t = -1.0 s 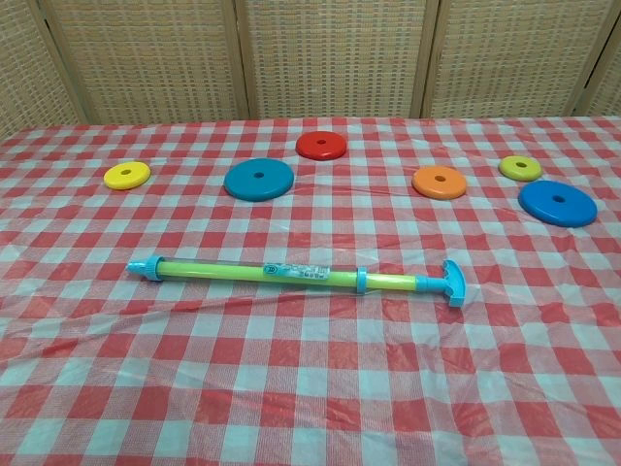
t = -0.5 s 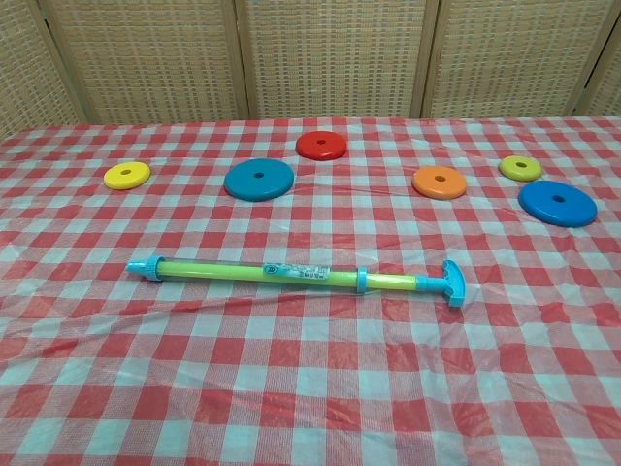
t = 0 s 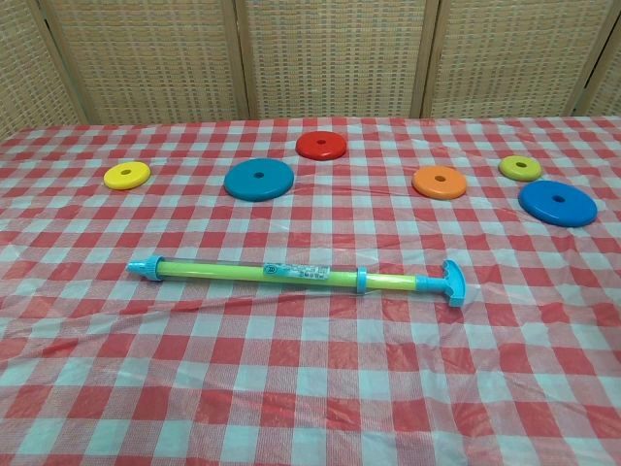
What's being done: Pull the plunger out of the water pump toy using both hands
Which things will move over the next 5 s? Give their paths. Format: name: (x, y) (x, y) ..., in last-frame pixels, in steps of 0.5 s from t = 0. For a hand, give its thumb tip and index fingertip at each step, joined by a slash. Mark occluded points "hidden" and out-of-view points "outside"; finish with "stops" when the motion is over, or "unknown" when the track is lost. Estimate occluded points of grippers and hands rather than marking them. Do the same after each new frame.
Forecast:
green and blue water pump toy: (296, 276) (296, 276) (296, 276) (296, 276) (296, 276) (298, 261) (295, 208) (284, 145) (284, 133) (294, 131) (301, 129)
left robot hand: outside outside outside outside outside outside outside outside (27, 117)/(59, 67) (115, 103)/(143, 70) (139, 116)/(162, 90)
right robot hand: outside (487, 211)/(446, 104) (393, 255)/(376, 198) (393, 269)/(383, 241) (413, 289)/(405, 263) (419, 287)/(414, 264) (412, 243)/(414, 220) (409, 176)/(410, 154) (411, 158)/(411, 134) (421, 155)/(420, 132) (429, 152)/(429, 129)

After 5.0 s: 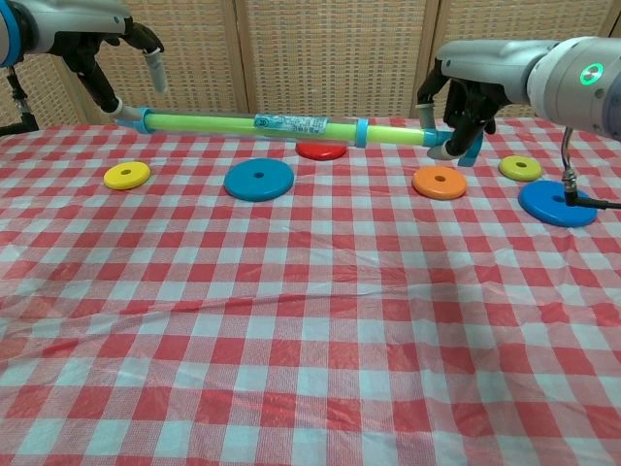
green and blue water pump toy: (301, 129) (305, 130) (301, 130) (305, 133) (292, 142) (288, 142) (292, 138) (312, 134) (357, 190) (374, 213) (378, 255)
left robot hand: (139, 116)/(162, 90) (147, 132)/(167, 109) (149, 137)/(165, 114) (148, 138)/(162, 115) (115, 157)/(129, 137) (76, 170)/(89, 148) (68, 169)/(81, 149) (82, 166)/(95, 147) (99, 181)/(141, 125) (72, 193)/(122, 120) (53, 197)/(104, 119)
right robot hand: (429, 152)/(429, 129) (434, 153)/(433, 129) (431, 152)/(430, 127) (441, 158)/(439, 134) (458, 156)/(456, 134) (489, 142)/(489, 121) (516, 134)/(517, 114) (545, 128)/(548, 109) (585, 150)/(568, 112) (602, 161)/(575, 88) (611, 168)/(582, 85)

